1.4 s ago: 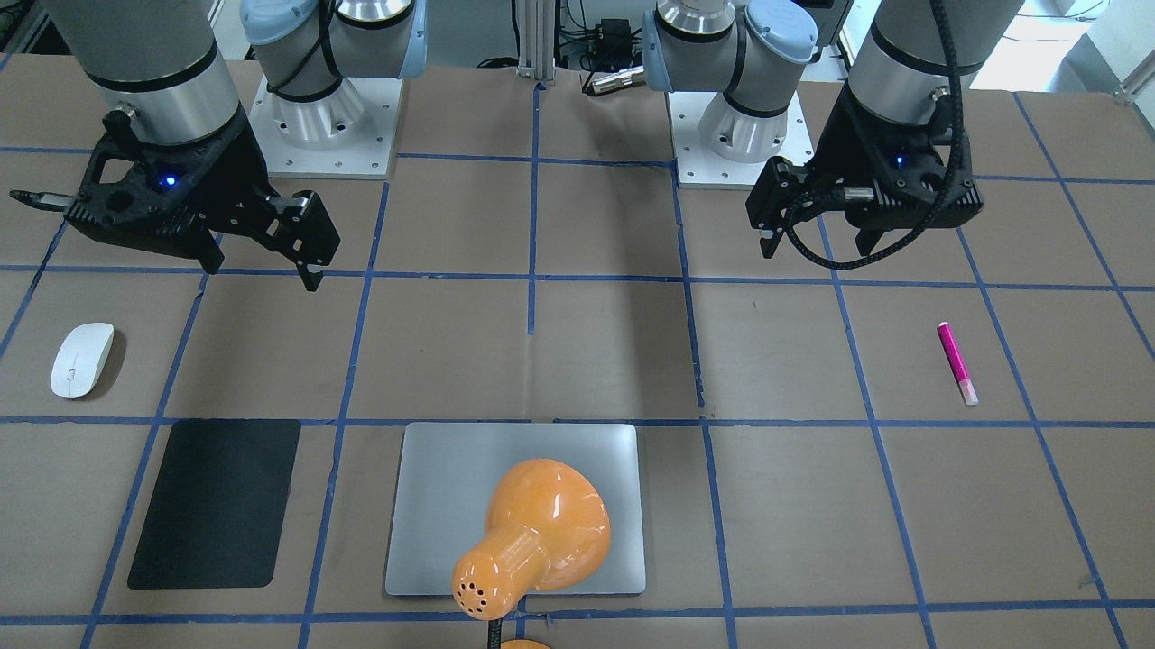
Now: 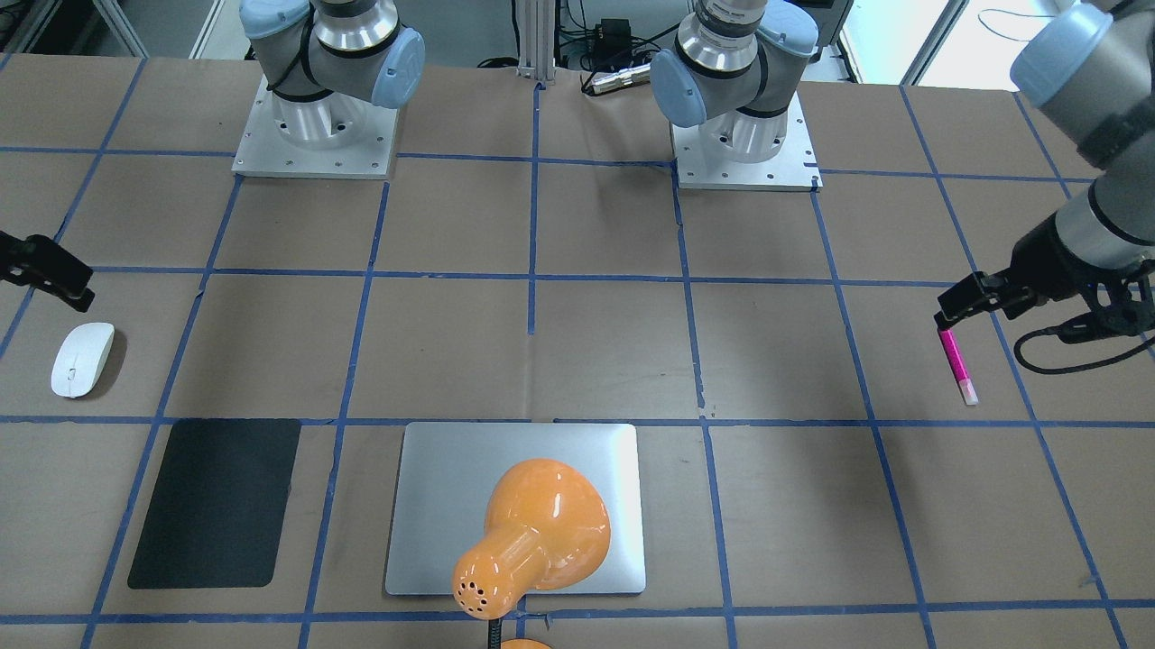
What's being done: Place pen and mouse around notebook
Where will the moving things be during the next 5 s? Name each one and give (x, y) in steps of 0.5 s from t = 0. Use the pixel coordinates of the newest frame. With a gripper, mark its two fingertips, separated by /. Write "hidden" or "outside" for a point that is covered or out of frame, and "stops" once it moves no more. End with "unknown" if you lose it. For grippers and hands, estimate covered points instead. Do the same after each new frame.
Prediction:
white computer mouse: (81, 359) (81, 359) (81, 359) (82, 359) (83, 360) (79, 375) (122, 450) (173, 511) (193, 514) (206, 516) (206, 516)
pink pen: (956, 362) (956, 362) (956, 362) (956, 362) (954, 362) (945, 352) (903, 333) (816, 320) (705, 315) (617, 316) (579, 328)
robot's left gripper: (1001, 313)/(938, 324) (1006, 347)/(952, 354) (986, 355)/(937, 360) (975, 363)/(934, 368) (962, 365)/(938, 368) (951, 359)/(941, 361) (910, 337)/(901, 340) (828, 318)/(820, 324) (712, 313)/(704, 321) (609, 311)/(605, 321) (554, 332)/(551, 342)
robot's right gripper: (84, 304)/outside (42, 359)/outside (111, 369)/(42, 371) (112, 358)/(44, 360) (112, 356)/(55, 357) (106, 362)/(62, 362) (135, 443)/(85, 445) (214, 512)/(165, 515) (233, 506)/(171, 508) (206, 459)/(122, 460) (165, 360)/(66, 361)

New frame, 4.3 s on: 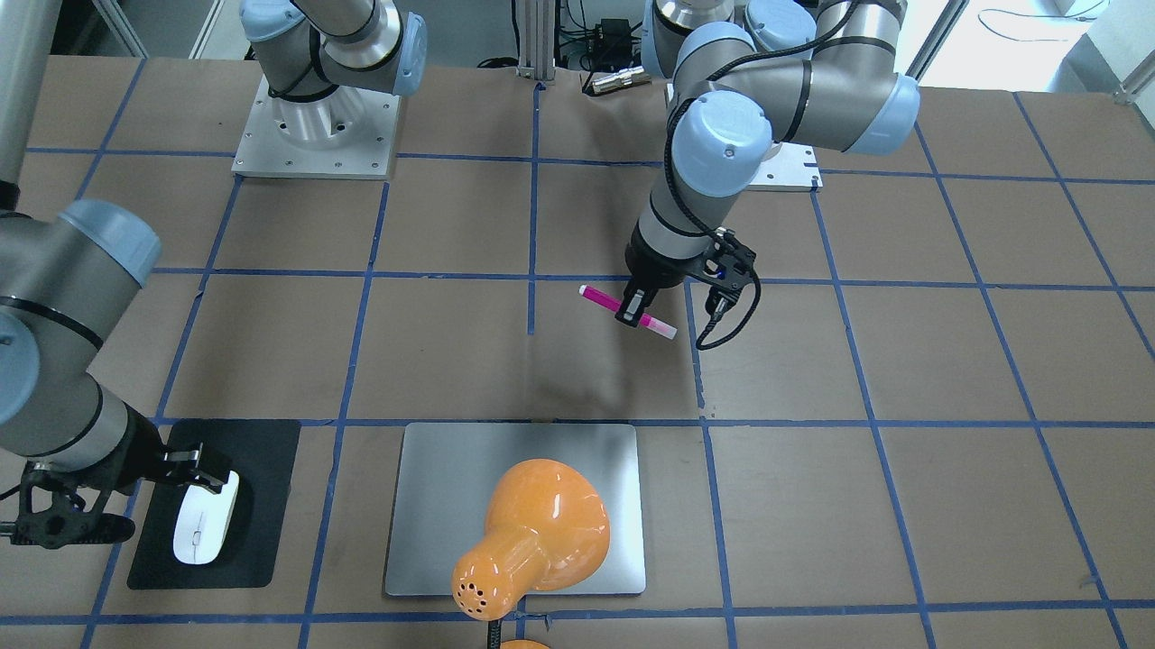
pink pen: (628, 312) (591, 324) (554, 336) (527, 345) stops
robot's left gripper: (634, 311)/(629, 321) (564, 326)/(560, 336) (537, 341)/(535, 351) (529, 340)/(528, 350) (544, 332)/(541, 358) (583, 312)/(566, 367) (716, 295)/(674, 341) (783, 281)/(725, 316) (837, 267)/(762, 287) (867, 253)/(780, 261) (875, 247)/(785, 251)
robot's right gripper: (217, 483)/(138, 484) (177, 383)/(82, 383) (152, 319)/(48, 320) (215, 288)/(110, 293) stops

